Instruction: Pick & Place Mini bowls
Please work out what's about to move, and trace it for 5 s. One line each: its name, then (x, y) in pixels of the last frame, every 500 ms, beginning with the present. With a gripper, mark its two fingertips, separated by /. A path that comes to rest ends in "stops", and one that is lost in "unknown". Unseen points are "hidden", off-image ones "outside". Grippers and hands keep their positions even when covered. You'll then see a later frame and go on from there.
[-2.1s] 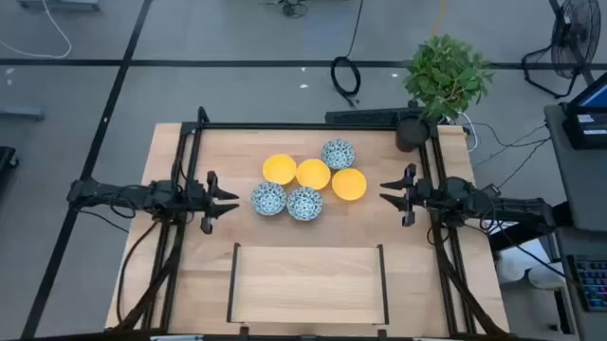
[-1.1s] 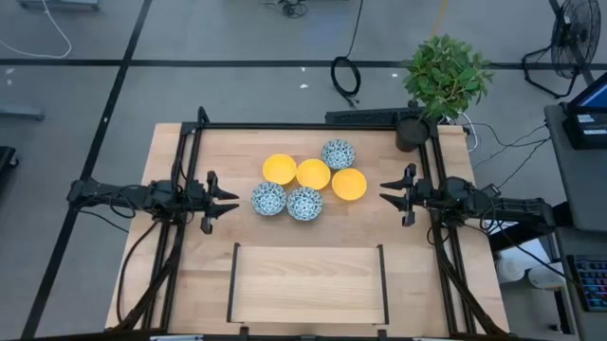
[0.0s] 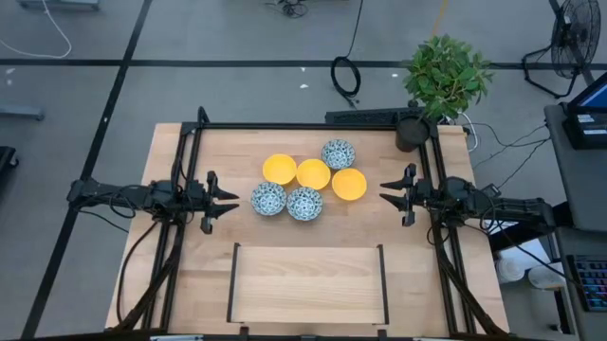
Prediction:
robot's right gripper: (378, 197)/(378, 189) (378, 197)/(378, 189) (378, 197)/(378, 189) (379, 195)/(379, 188) (387, 168)/(390, 163) (364, 145)/(376, 137) (351, 139)/(363, 132) (348, 149)/(360, 143) (348, 155)/(360, 149) (346, 155)/(358, 149) (344, 158)/(355, 152)

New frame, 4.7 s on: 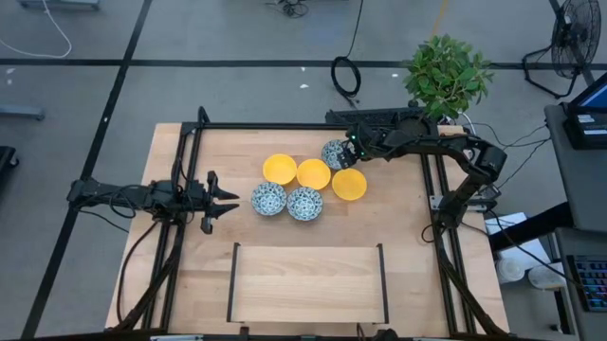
blue patterned bowl: (338, 153) (338, 153) (338, 153) (337, 155) (337, 155) (340, 147) (323, 152) stops
robot's left gripper: (239, 199)/(239, 206) (239, 199)/(239, 206) (239, 199)/(239, 206) (239, 199)/(239, 206) (239, 199)/(239, 206) (239, 199)/(239, 206) (239, 199)/(239, 206) (236, 194)/(235, 201) (233, 178)/(232, 184) (259, 161)/(267, 174) (298, 156)/(310, 173)
robot's right gripper: (346, 155)/(357, 149) (345, 155)/(356, 149) (347, 154)/(355, 150) (349, 154)/(353, 152) (350, 151)/(350, 151) (351, 133)/(352, 133) (336, 138)/(336, 138) (340, 145)/(340, 145) stops

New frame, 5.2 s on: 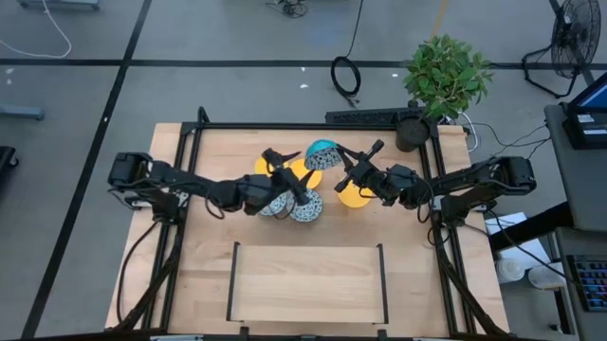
blue patterned bowl: (323, 154) (323, 153) (319, 152) (294, 168) (268, 210) (252, 259) (253, 280) stops
robot's left gripper: (303, 151)/(315, 168) (303, 144)/(313, 155) (306, 146)/(307, 147) (279, 144)/(279, 145) (263, 187)/(263, 187) (258, 241)/(258, 242) (256, 260)/(256, 261) (257, 261)/(257, 262) (263, 255)/(263, 262) (257, 213)/(258, 228) (232, 163)/(240, 174)
robot's right gripper: (337, 145)/(337, 145) (337, 145)/(337, 145) (333, 149)/(334, 148) (335, 153)/(340, 148) (341, 148)/(346, 144) (342, 150)/(347, 146) (342, 150)/(347, 145) (342, 150)/(347, 145) (342, 150)/(347, 145) (343, 150)/(348, 145) (349, 146)/(354, 142)

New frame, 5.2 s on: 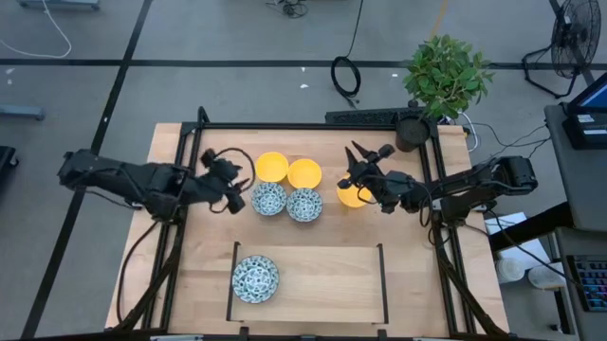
yellow bowl: (354, 191) (354, 191) (354, 191) (353, 192) (352, 192) (351, 193) (346, 183) (334, 156) (328, 145) stops
robot's left gripper: (246, 168)/(252, 179) (258, 168)/(260, 177) (258, 167)/(260, 176) (258, 167)/(260, 175) (258, 167)/(260, 175) (258, 167)/(260, 175) (259, 164)/(261, 172) (260, 159)/(262, 167) (284, 160)/(286, 169) (309, 154)/(313, 162) (307, 147)/(311, 156)
robot's right gripper: (347, 146)/(352, 141) (332, 159)/(335, 153) (360, 177)/(364, 172) (364, 186)/(369, 182) (363, 189)/(366, 185) (364, 186)/(364, 186) (352, 165)/(352, 165) (346, 133)/(346, 133) (339, 136)/(339, 136) stops

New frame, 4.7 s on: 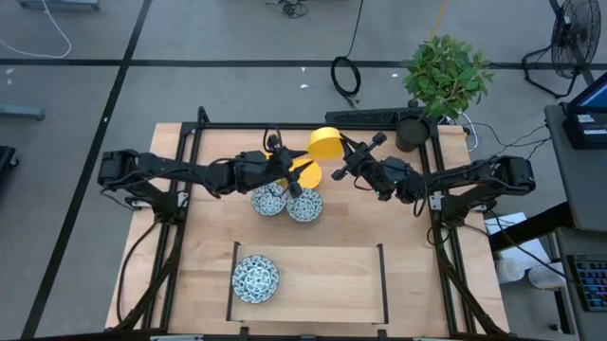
yellow bowl: (325, 144) (325, 146) (326, 146) (326, 146) (314, 175) (319, 214) (335, 260) (342, 274) (353, 267) (354, 276) (353, 276)
robot's left gripper: (309, 151)/(313, 159) (306, 148)/(311, 157) (306, 150)/(310, 158) (302, 155)/(306, 164) (258, 151)/(262, 160) (253, 161)/(256, 170) stops
robot's right gripper: (340, 135)/(340, 135) (341, 135)/(341, 135) (341, 135)/(341, 135) (341, 135)/(341, 135) (327, 151)/(327, 151) (319, 189)/(319, 189) (330, 246)/(330, 246) (344, 251)/(344, 251) (355, 247)/(355, 247) (354, 256)/(354, 256) (353, 256)/(353, 256)

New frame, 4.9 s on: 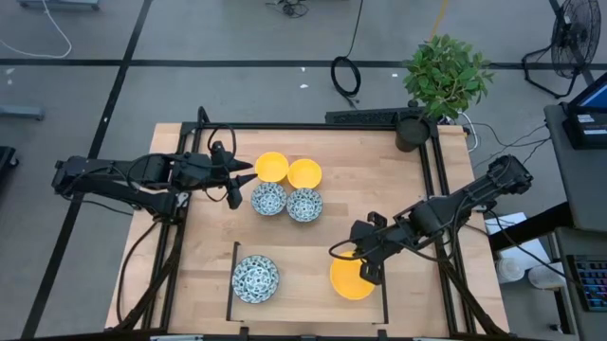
robot's left gripper: (254, 165)/(258, 174) (254, 165)/(258, 174) (254, 165)/(258, 174) (254, 165)/(258, 174) (254, 165)/(258, 174) (254, 165)/(258, 174) (254, 165)/(258, 174) (254, 164)/(257, 174) (260, 160)/(263, 170) (258, 149)/(261, 157) (255, 156)/(259, 162)
robot's right gripper: (353, 256)/(353, 256) (353, 256)/(353, 256) (353, 257)/(354, 254) (358, 248)/(359, 244) (370, 221)/(370, 217) (362, 200)/(363, 196) (376, 167)/(376, 167) (386, 159)/(386, 159) (376, 155)/(376, 155) (374, 144)/(374, 144) (374, 142)/(374, 142)

